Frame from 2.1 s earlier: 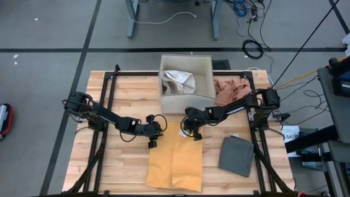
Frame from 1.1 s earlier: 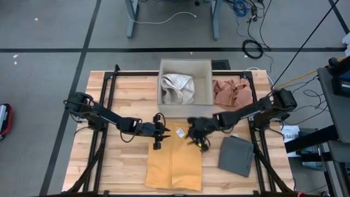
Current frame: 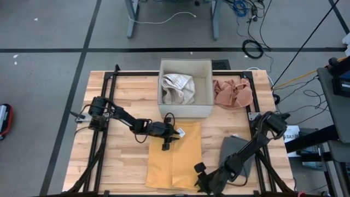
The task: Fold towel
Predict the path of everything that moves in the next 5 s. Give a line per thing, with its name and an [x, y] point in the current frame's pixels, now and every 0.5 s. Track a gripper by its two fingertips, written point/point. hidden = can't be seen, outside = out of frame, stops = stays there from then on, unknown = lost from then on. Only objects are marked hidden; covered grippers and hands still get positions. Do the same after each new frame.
robot's left gripper: [179, 134]/[179, 139] [179, 134]/[178, 139] [178, 134]/[178, 138] [178, 134]/[178, 138] [179, 133]/[179, 138] [179, 133]/[179, 138] [174, 139]/[173, 145] [158, 163]/[154, 173] [150, 175]/[146, 185] [152, 180]/[147, 190] [151, 179]/[148, 185]
robot's right gripper: [197, 191]/[194, 186] [199, 192]/[199, 191] outside/[202, 196] [192, 190]/[190, 185] [182, 185]/[180, 180] [182, 184]/[180, 180] [186, 178]/[184, 173] stops

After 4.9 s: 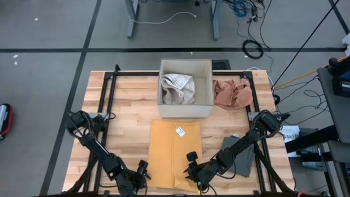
yellow towel: [175, 156] [176, 156] [178, 154] [179, 154] [179, 154] [179, 154] [180, 154] [180, 154] stops
robot's left gripper: [151, 178]/[148, 186] [157, 181]/[157, 181] [172, 173]/[171, 174] [176, 173]/[175, 173] [175, 172]/[175, 173] [175, 174]/[175, 174] [176, 175]/[176, 175] [176, 175]/[176, 175] [176, 175]/[176, 175] [175, 180]/[175, 181] [179, 184]/[179, 184]
robot's right gripper: [185, 176]/[183, 172] [185, 176]/[183, 172] [186, 176]/[184, 172] [184, 176]/[183, 172] [185, 185]/[183, 180] [180, 184]/[179, 180] [181, 186]/[179, 181] [179, 187]/[177, 182] [177, 187]/[175, 182] stops

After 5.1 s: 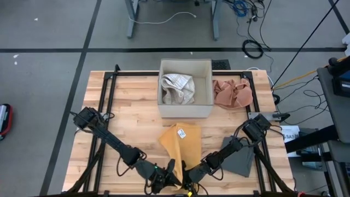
robot's left gripper: [181, 187]/[181, 187] [181, 184]/[181, 184] [182, 182]/[182, 182] [184, 180]/[184, 180] [187, 180]/[186, 181] [188, 177]/[188, 178] [190, 174]/[186, 181] [191, 166]/[188, 174] [175, 148]/[171, 155] [157, 137]/[154, 144] [160, 137]/[157, 142]
robot's right gripper: [174, 187]/[172, 182] [176, 186]/[174, 182] [189, 191]/[187, 186] [190, 188]/[189, 183] [189, 188]/[188, 183] [195, 184]/[194, 180] [196, 183]/[195, 178] [201, 180]/[200, 175] stops

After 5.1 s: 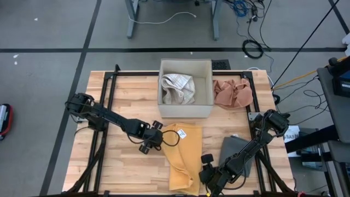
yellow towel: [183, 158] [184, 158] [186, 158] [187, 159] [188, 159] [188, 157] stops
robot's left gripper: [160, 137]/[157, 142] [162, 136]/[162, 137] [170, 138]/[170, 138] [184, 132]/[184, 132] [193, 130]/[193, 130] [198, 132]/[197, 133] [203, 128]/[203, 131] [203, 132]/[202, 135] [203, 133]/[202, 136] [200, 145]/[198, 148] [198, 147]/[197, 150]
robot's right gripper: [202, 177]/[201, 173] [201, 177]/[200, 173] [205, 165]/[205, 161] [205, 153]/[206, 149] [203, 150]/[204, 146] [200, 148]/[201, 144] [202, 150]/[203, 146] [204, 149]/[204, 145] [205, 155]/[206, 151] [201, 179]/[200, 174] [195, 186]/[193, 178]

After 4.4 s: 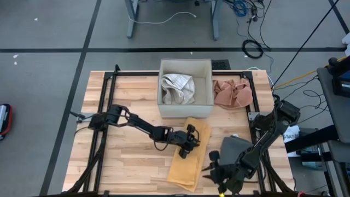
robot's left gripper: [200, 142]/[199, 145] [198, 148]/[197, 151] [196, 153]/[195, 156] [193, 172]/[192, 176] [188, 183]/[186, 187] [187, 185]/[185, 188] [187, 185]/[185, 189] [186, 182]/[184, 185] [185, 174]/[184, 177] [188, 169]/[186, 173] [187, 166]/[185, 169]
robot's right gripper: [203, 175]/[202, 170] [196, 183]/[194, 175] [196, 188]/[194, 182] [195, 189]/[193, 183] [193, 193]/[191, 187] [190, 188]/[189, 183] [186, 196]/[186, 196] [191, 196]/[190, 194] outside/[191, 192] outside/[188, 192] [188, 193]/[188, 192]

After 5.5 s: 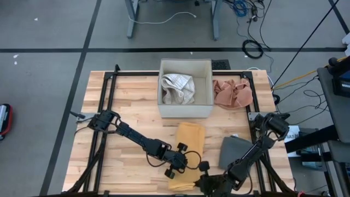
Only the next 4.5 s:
yellow towel: [187, 156] [188, 153] [189, 150] [190, 147] [191, 145] [191, 143] [191, 138] stops
robot's left gripper: [186, 163]/[185, 166] [189, 152]/[188, 155] [179, 165]/[176, 171] [181, 170]/[177, 181] [185, 164]/[185, 176] [183, 164]/[183, 166] [185, 148]/[185, 148] [181, 143]/[181, 143] stops
robot's right gripper: [193, 184]/[193, 184] [196, 175]/[196, 175] [198, 166]/[198, 166] [198, 163]/[198, 163] [198, 162]/[198, 162] [199, 161]/[199, 161] [205, 154]/[205, 154] [209, 153]/[211, 147] [201, 158]/[202, 153] [199, 148]/[199, 147]

